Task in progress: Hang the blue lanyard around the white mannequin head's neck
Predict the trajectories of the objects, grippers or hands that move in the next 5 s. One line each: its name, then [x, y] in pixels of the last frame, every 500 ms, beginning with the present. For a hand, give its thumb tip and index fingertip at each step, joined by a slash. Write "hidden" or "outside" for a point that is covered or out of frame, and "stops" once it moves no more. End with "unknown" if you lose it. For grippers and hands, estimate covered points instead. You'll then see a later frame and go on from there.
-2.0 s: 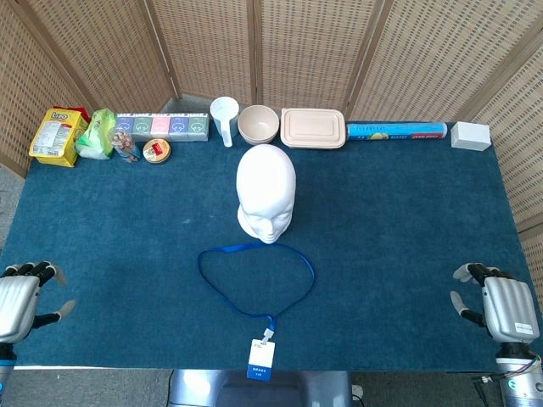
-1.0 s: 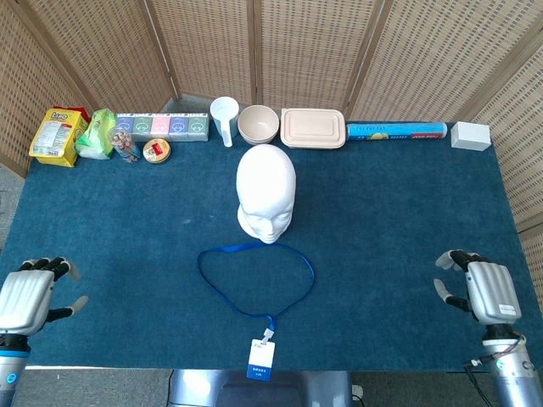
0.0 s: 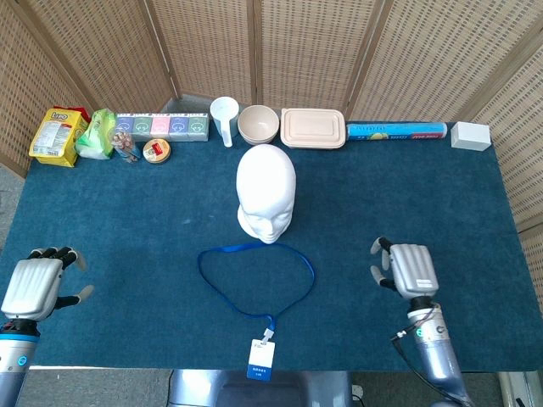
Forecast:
left hand: [92, 287]/[85, 270] [87, 284]/[79, 267] [83, 283]/[74, 265] [83, 284]/[75, 267] [82, 285]/[74, 268] [84, 285]/[76, 269] [85, 285]/[76, 269] [87, 284]/[79, 268] [88, 284]/[81, 268] [87, 285]/[79, 268] [85, 286]/[76, 269]
right hand: [372, 267]/[372, 252] [338, 274]/[336, 259] [313, 279]/[311, 265] [304, 276]/[301, 264] [298, 273]/[295, 260] [299, 270]/[297, 257] [304, 268]/[303, 255] [310, 265]/[308, 252] stops

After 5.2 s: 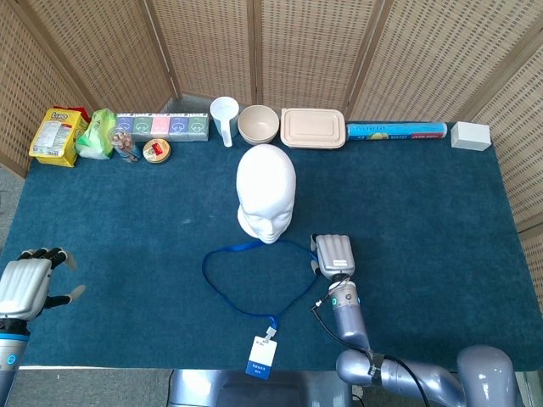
left hand: [84, 287]/[76, 270] [83, 287]/[75, 270] [82, 287]/[75, 270] [99, 279]/[93, 262] [139, 264]/[135, 246] [178, 259]/[173, 245] [200, 258]/[195, 246] [209, 258]/[205, 247] [215, 258]/[210, 248] [212, 254]/[209, 250] [211, 254]/[208, 250]
right hand: [313, 261]/[312, 251] [312, 259]/[312, 254] [312, 258]/[312, 254] [307, 258]/[307, 255] [304, 261]/[304, 258] [304, 264]/[304, 260] [307, 265]/[307, 262] [309, 266]/[309, 263] stops

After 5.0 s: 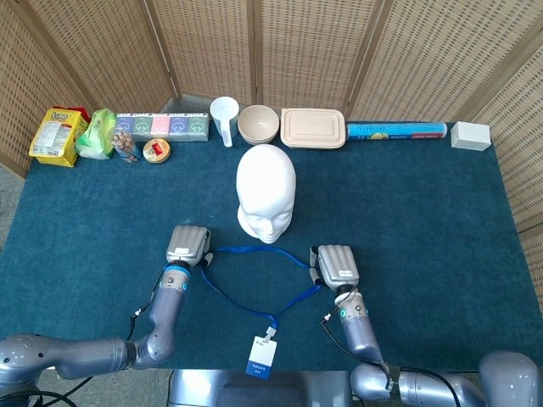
blue lanyard with badge: [262, 306] [262, 306] [261, 305] [260, 300] [256, 287] [255, 259] [257, 230] [260, 206] [259, 197] [261, 194] [273, 191]
left hand: [211, 254]/[208, 250] [210, 251]/[207, 248] [207, 246]/[204, 243] [204, 240]/[201, 237] [198, 232]/[193, 229] [192, 212]/[185, 209] [188, 192]/[181, 190] [188, 177]/[181, 176] [186, 169]/[179, 167] [191, 163]/[183, 162] [198, 160]/[191, 163]
right hand: [311, 269]/[311, 265] [311, 269]/[311, 265] [311, 267]/[312, 263] [313, 263]/[314, 259] [311, 256]/[312, 252] [315, 238]/[315, 233] [320, 213]/[322, 208] [323, 187]/[324, 182] [320, 169]/[322, 164] [316, 156]/[318, 151] [310, 147]/[311, 143]

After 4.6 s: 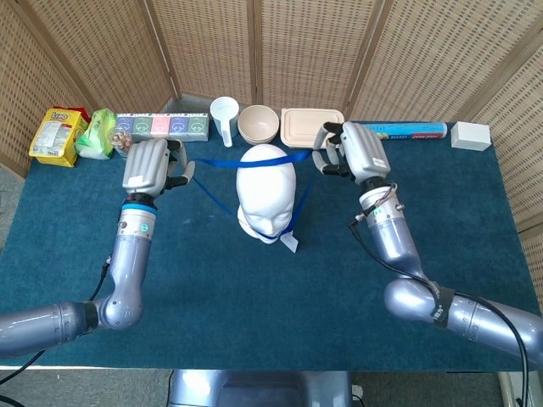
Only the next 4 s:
blue lanyard with badge: [262, 193] [277, 190] [275, 187] [274, 203] [274, 215] stops
left hand: [193, 162]/[185, 162] [200, 159]/[193, 163] [201, 160]/[194, 164] [200, 168]/[192, 163] [193, 176]/[185, 165] [156, 205]/[148, 193] [111, 239]/[102, 226] [81, 265]/[71, 253] [68, 279]/[57, 267]
right hand: [314, 153]/[316, 148] [308, 145]/[310, 141] [300, 137]/[301, 134] [300, 139]/[300, 125] [304, 141]/[304, 117] [344, 169]/[343, 149] [381, 209]/[380, 192] [411, 241]/[412, 227] [437, 260]/[440, 248]

